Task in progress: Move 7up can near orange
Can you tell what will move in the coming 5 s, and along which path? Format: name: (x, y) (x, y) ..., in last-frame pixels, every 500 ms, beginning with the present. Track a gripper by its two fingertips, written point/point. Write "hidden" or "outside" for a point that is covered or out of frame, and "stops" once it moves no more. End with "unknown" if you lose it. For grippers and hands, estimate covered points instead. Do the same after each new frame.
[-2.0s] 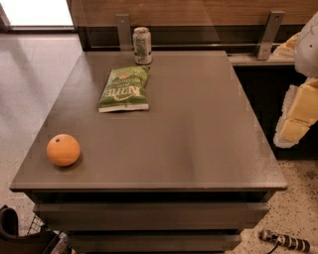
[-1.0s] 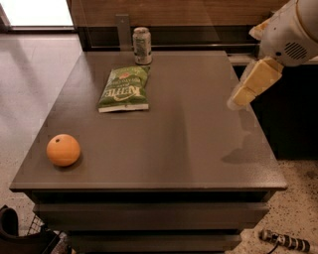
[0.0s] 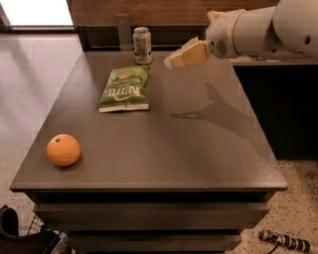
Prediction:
silver-green 7up can: (143, 46) (143, 46) (143, 46) (143, 46) (143, 46) (143, 46) (143, 46) (143, 46) (143, 46) (146, 47) (156, 44)
robot gripper with yellow fingers: (167, 63)/(209, 14) (164, 62)/(204, 15) (154, 56)/(192, 17) (143, 50)/(178, 22) (139, 47)/(174, 23) (132, 46)/(164, 24) (127, 44)/(151, 27) (130, 41)/(141, 33) (130, 41)/(141, 33) (133, 42)/(143, 33) (142, 39)/(153, 30)

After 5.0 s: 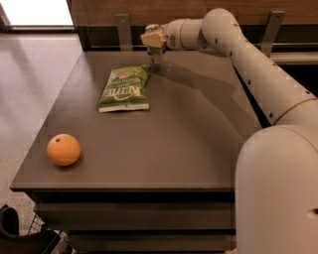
silver-green 7up can: (156, 44) (170, 42) (185, 41) (195, 44) (193, 47) (164, 64) (134, 90) (116, 110) (109, 117) (103, 125) (100, 127)
robot gripper with yellow fingers: (142, 39)/(153, 30) (157, 36)/(168, 27) (171, 34)/(185, 24) (180, 36)/(197, 25) (179, 39)/(197, 27) (148, 58)/(168, 43) (116, 86)/(135, 69) (96, 106)/(115, 89) (88, 114)/(108, 96) (81, 121)/(101, 104) (74, 130)/(103, 105)

